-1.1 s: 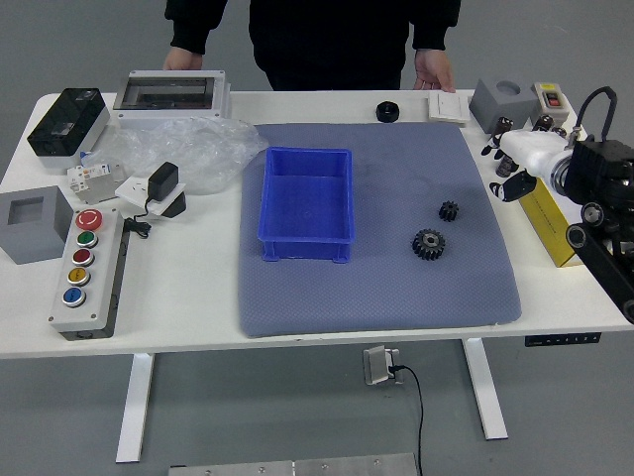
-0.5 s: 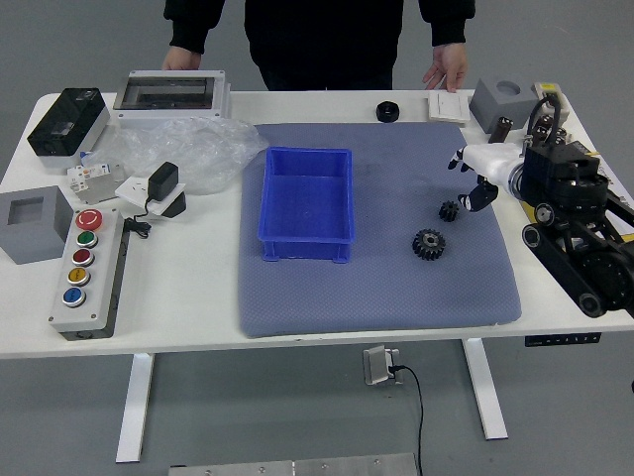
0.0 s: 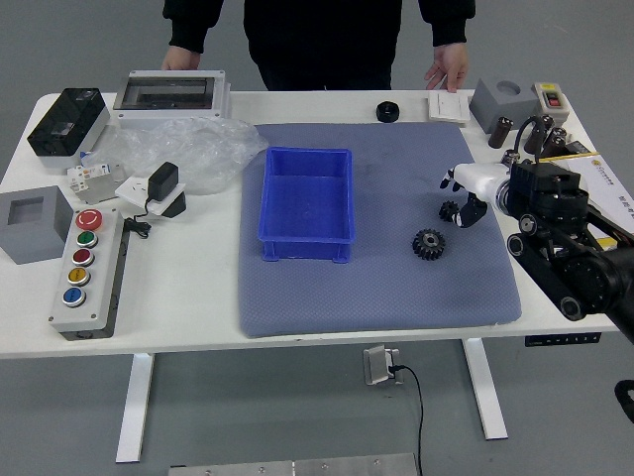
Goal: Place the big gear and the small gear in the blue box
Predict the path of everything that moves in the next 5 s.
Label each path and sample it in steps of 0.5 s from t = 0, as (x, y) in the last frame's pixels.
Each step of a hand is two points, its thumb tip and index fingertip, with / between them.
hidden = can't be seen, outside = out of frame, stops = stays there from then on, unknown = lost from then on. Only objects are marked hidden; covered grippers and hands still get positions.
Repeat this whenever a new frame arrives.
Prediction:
small black gear: (449, 211) (448, 212) (448, 212) (448, 212) (447, 213) (447, 213) (448, 213) (448, 213) (451, 203) (445, 177) (393, 157)
blue plastic box: (307, 204) (309, 205) (312, 206) (314, 207) (317, 208) stops
white and black robot hand: (456, 219)/(442, 186) (455, 220)/(442, 191) (454, 222)/(442, 196) (452, 223)/(442, 200) (451, 224)/(443, 205) (450, 226)/(443, 209) (448, 225)/(443, 210) (447, 223)/(444, 208) (450, 214)/(448, 197) (446, 191)/(444, 169) (398, 174)/(391, 147)
human hand on the left: (196, 74)/(185, 83) (209, 69)/(199, 78) (222, 64)/(213, 72) (235, 59)/(227, 67) (248, 54)/(240, 61) (260, 49)/(254, 56) (287, 34)/(281, 37) (308, 20)/(301, 21) (298, 14)/(292, 14) (274, 16)/(269, 20) (263, 25)/(260, 34)
human hand on the right: (426, 79)/(451, 91) (421, 77)/(441, 88) (416, 75)/(432, 85) (411, 73)/(422, 82) (405, 71)/(413, 79) (400, 69)/(403, 77) (411, 56)/(409, 61) (435, 50)/(433, 56) (432, 42)/(430, 48) (402, 34)/(403, 38) (384, 47)/(391, 49)

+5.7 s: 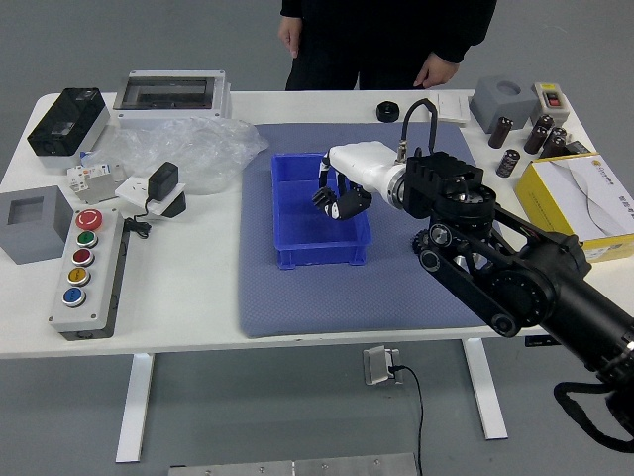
small black gear: (324, 199) (316, 220) (311, 232) stops
big black gear: (428, 244) (428, 244) (428, 244) (428, 244) (428, 244) (428, 244) (428, 244) (428, 244) (428, 245) (426, 242) (432, 226)
white and black robot hand: (332, 214)/(322, 187) (368, 208)/(370, 173) (412, 217)/(420, 180) (445, 239)/(449, 203) (435, 242)/(432, 206) (424, 250)/(419, 213) (421, 259)/(416, 222) (422, 261)/(418, 226) (427, 263)/(419, 229) (425, 260)/(418, 228) (432, 243)/(425, 210)
human hand on the left: (297, 49)/(294, 57) (272, 38)/(261, 53) (258, 33)/(243, 54) stops
human hand on the right: (416, 82)/(420, 88) (405, 73)/(411, 76) (395, 67)/(402, 69) (391, 68)/(398, 69) (391, 71)/(399, 72) (391, 72)/(399, 73) (391, 73)/(399, 74) stops

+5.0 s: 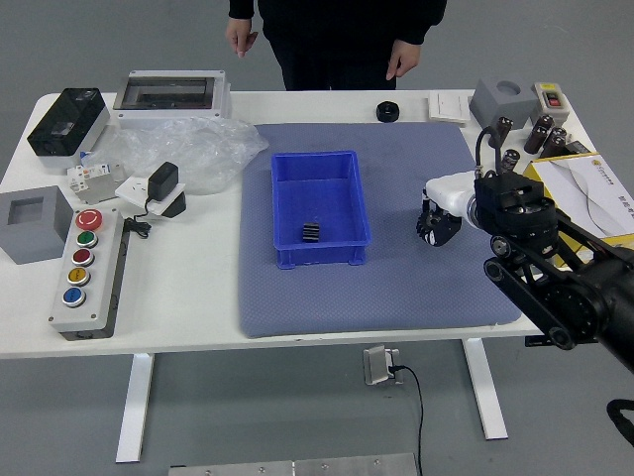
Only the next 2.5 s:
big black gear: (432, 226) (420, 174) (355, 182) (335, 174) (327, 199) (321, 220)
white and black robot hand: (432, 243)/(425, 210) (421, 192)/(414, 157) (357, 202)/(346, 166) (336, 192)/(326, 157) (362, 182)/(364, 139) (383, 175)/(394, 125)
human hand on the left: (257, 36)/(241, 58) (259, 36)/(245, 58) (265, 36)/(250, 58) (271, 36)/(255, 57) outside outside
human hand on the right: (387, 76)/(396, 77) (390, 73)/(398, 74) (395, 74)/(402, 76) (400, 84)/(407, 86) (423, 85)/(430, 89) (442, 86)/(449, 91)

